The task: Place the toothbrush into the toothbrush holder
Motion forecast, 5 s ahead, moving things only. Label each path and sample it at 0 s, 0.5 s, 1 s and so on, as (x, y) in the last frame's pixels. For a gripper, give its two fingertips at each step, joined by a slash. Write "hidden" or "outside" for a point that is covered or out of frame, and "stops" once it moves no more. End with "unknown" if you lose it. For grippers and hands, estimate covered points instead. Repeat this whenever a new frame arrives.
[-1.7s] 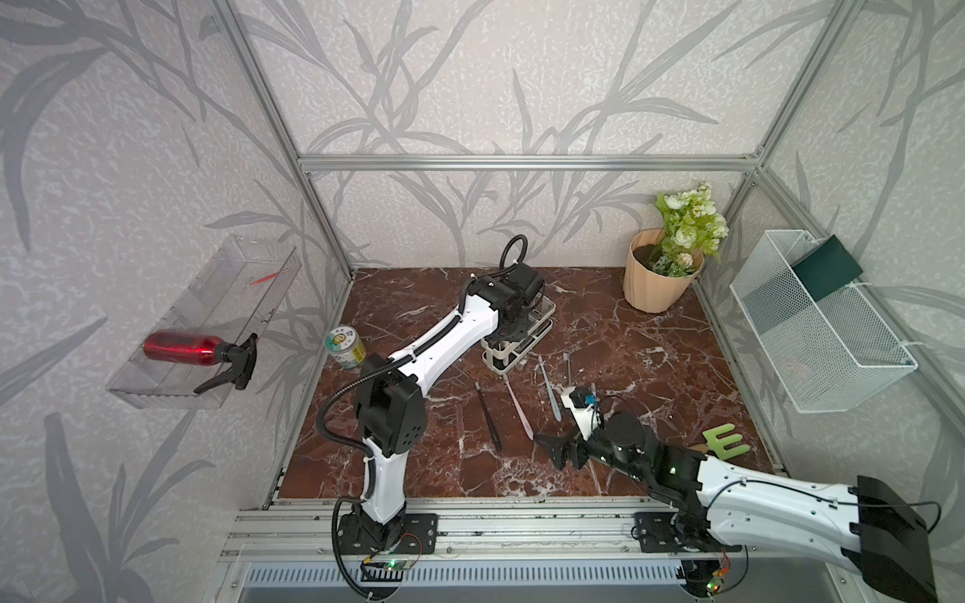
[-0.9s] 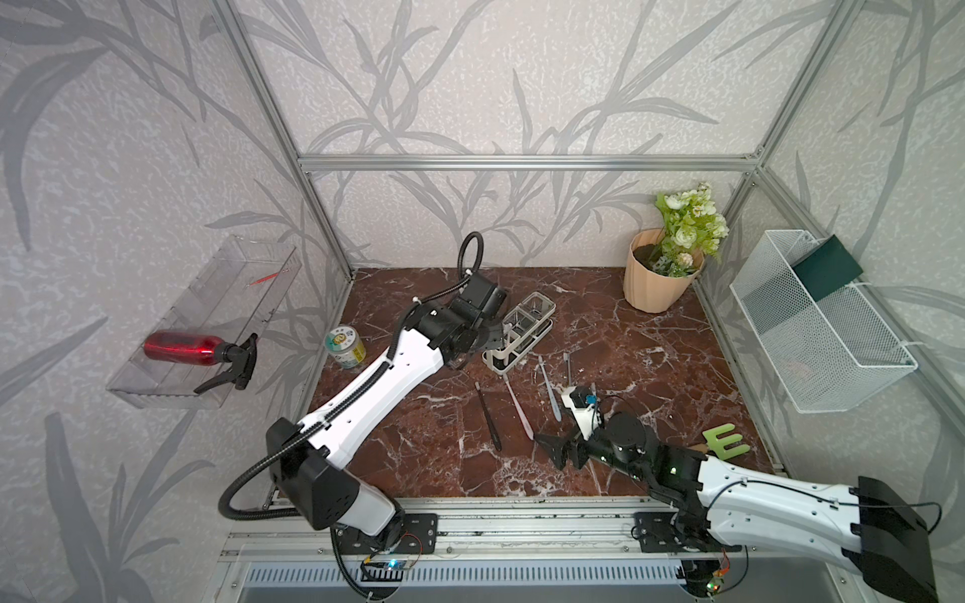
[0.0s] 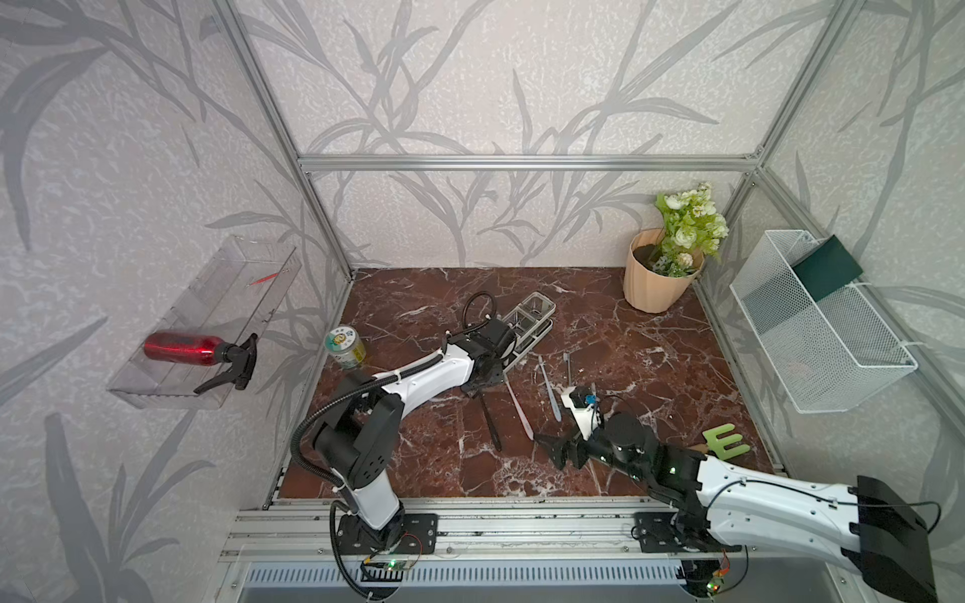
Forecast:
black toothbrush: (488, 418) (488, 418) (488, 418) (488, 418) (480, 430) (479, 433) (480, 434) (480, 435) (482, 432) (481, 429) (490, 433)
left gripper: (470, 383)/(487, 387) (471, 386)/(487, 390) (471, 389)/(487, 392) (472, 392)/(487, 395) (462, 399)/(476, 403) (464, 401)/(472, 403) (467, 403)/(475, 405) (471, 405)/(478, 407) stops
right gripper: (535, 437)/(558, 467) (535, 437)/(558, 467) (534, 437)/(558, 467) (534, 437)/(558, 467) (527, 447)/(552, 475) (523, 453)/(549, 479) (522, 454)/(549, 479) (522, 454)/(549, 479) (521, 454)/(549, 480) (517, 457)/(545, 481) (507, 463)/(534, 484)

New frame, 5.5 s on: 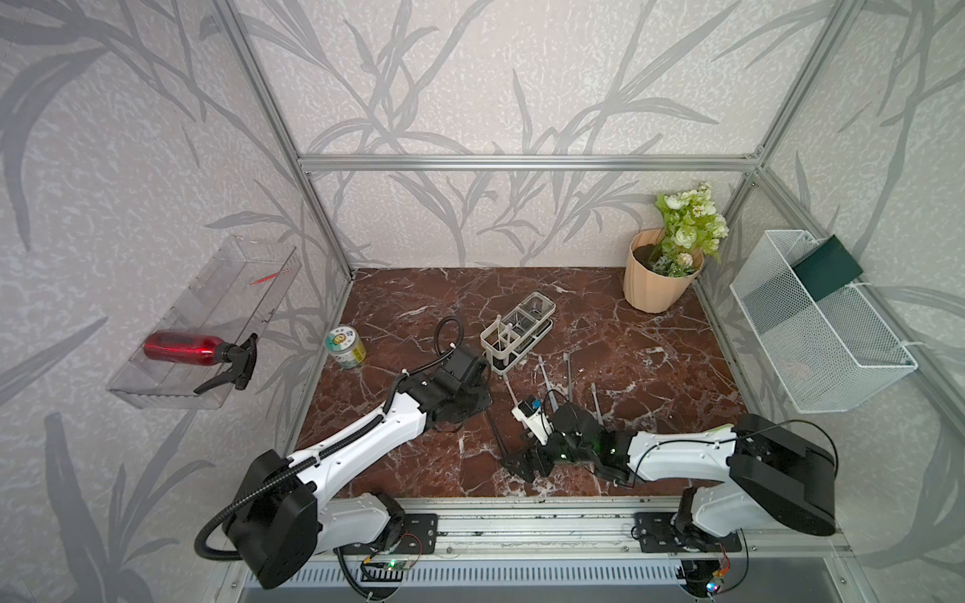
black toothbrush: (496, 434) (496, 432) (496, 430) (493, 429) (490, 427) (490, 427) (490, 426) (490, 422) (492, 347) (503, 308) (505, 305)
left gripper: (482, 404)/(490, 406) (482, 403)/(489, 405) (481, 404)/(487, 405) (477, 403)/(483, 403) (472, 399)/(478, 398) (471, 399)/(477, 397) (470, 397)/(476, 395) (469, 392)/(475, 390) (475, 323)/(481, 321) (495, 289)/(502, 287) (501, 287)/(509, 287)
right gripper: (501, 461)/(526, 481) (502, 457)/(524, 474) (505, 453)/(521, 467) (505, 452)/(516, 463) (505, 451)/(514, 461) (505, 450)/(515, 461) (506, 449)/(519, 463) (510, 451)/(534, 472) (529, 434)/(553, 464) stops

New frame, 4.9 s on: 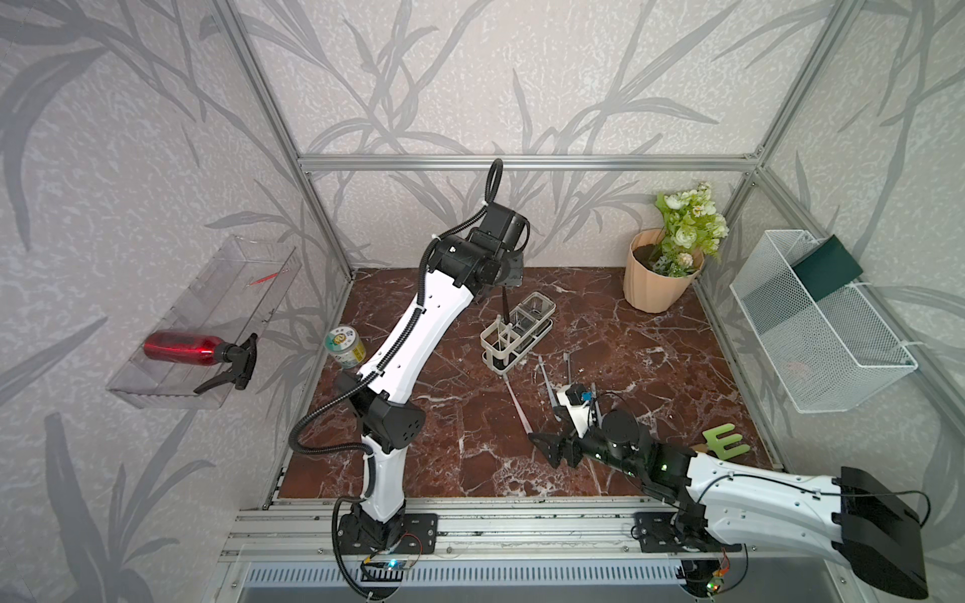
black toothbrush: (505, 303) (507, 311) (508, 317) (508, 322) stops
left gripper: (501, 285)/(508, 285) (504, 295)/(511, 295) (505, 305)/(512, 306) (505, 313)/(513, 315) (505, 318)/(514, 321) (505, 321)/(516, 325) (505, 324)/(519, 329) (505, 327)/(521, 332) (499, 334)/(515, 339) (490, 343)/(505, 349) (480, 352)/(494, 359)

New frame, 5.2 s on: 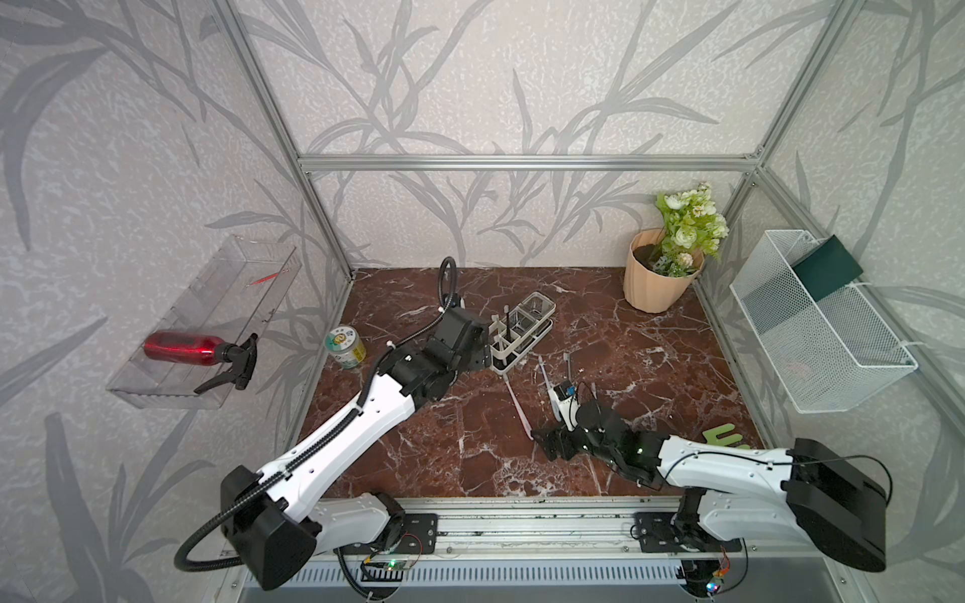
left gripper: (477, 356)/(490, 363) (453, 389)/(464, 399) (443, 400)/(453, 411) (434, 408)/(445, 420) (432, 410)/(443, 422) stops
right gripper: (532, 433)/(550, 458) (516, 418)/(531, 442) (505, 395)/(518, 417) (496, 370)/(507, 390) (493, 356)/(503, 375) (490, 344)/(501, 364) (494, 352)/(504, 372) (504, 377)/(513, 395) (499, 381)/(510, 401) (496, 389)/(509, 410) (495, 393)/(508, 412)

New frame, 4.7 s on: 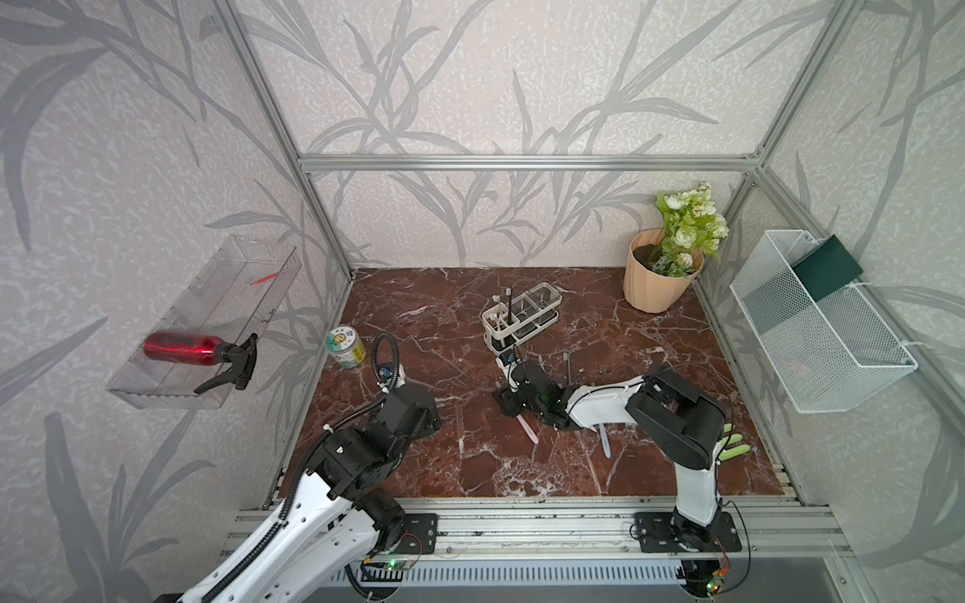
pink toothbrush: (517, 413) (517, 413) (517, 413) (518, 413) (525, 405) (531, 398) (538, 387) (535, 372) (526, 357) stops
left gripper: (428, 413)/(439, 425) (428, 413)/(439, 425) (428, 413)/(439, 425) (430, 413)/(441, 425) (439, 414)/(449, 427) (454, 410)/(463, 425) (496, 398)/(498, 418) (526, 396)/(523, 416) (537, 398)/(534, 416) (535, 393)/(532, 406) (529, 392)/(532, 399)
right gripper: (495, 393)/(508, 413) (496, 392)/(508, 412) (498, 397)/(507, 412) (500, 401)/(507, 411) (507, 388)/(513, 398) (514, 375)/(520, 386) (525, 359)/(531, 368) (525, 338)/(531, 348) (519, 321)/(528, 338) stops

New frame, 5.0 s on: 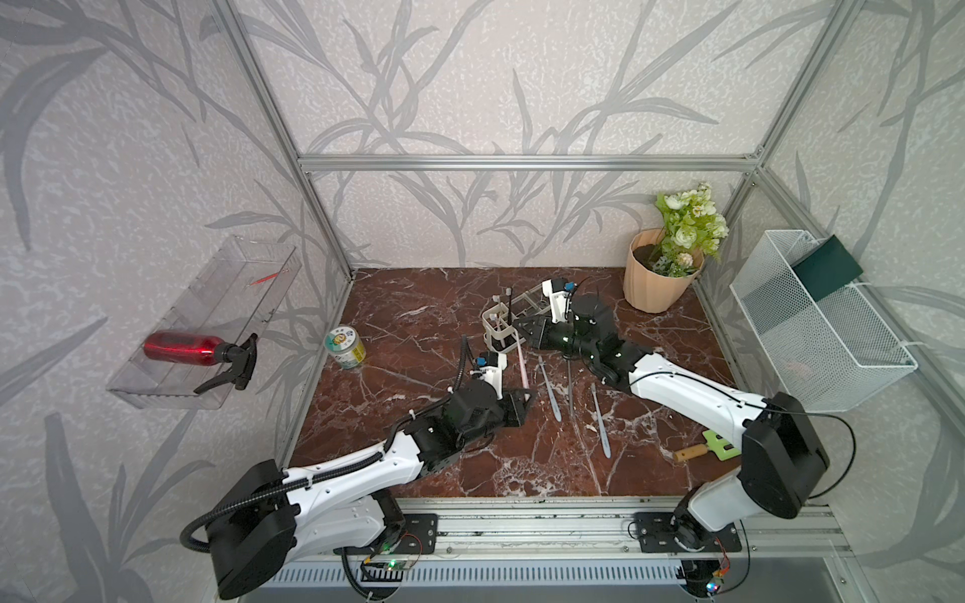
pink toothbrush: (522, 360) (510, 369) (502, 378) (498, 388) (499, 389) (500, 388) (502, 387) (514, 350) (520, 306) (516, 304) (513, 308)
left gripper: (529, 392)/(532, 399) (512, 401)/(517, 404) (500, 410)/(506, 412) (493, 421)/(499, 422) (492, 422)/(498, 424) (490, 422)/(501, 426) (489, 421)/(502, 428) (472, 396)/(482, 412) (448, 378)/(457, 397) stops
right gripper: (514, 321)/(526, 344) (514, 329)/(529, 349) (509, 341)/(525, 357) (502, 357)/(515, 367) (499, 359)/(509, 365) (500, 356)/(508, 362) (499, 355)/(507, 361) (513, 320)/(521, 325) (519, 277)/(526, 283) (513, 275)/(521, 281) (508, 279)/(516, 285)

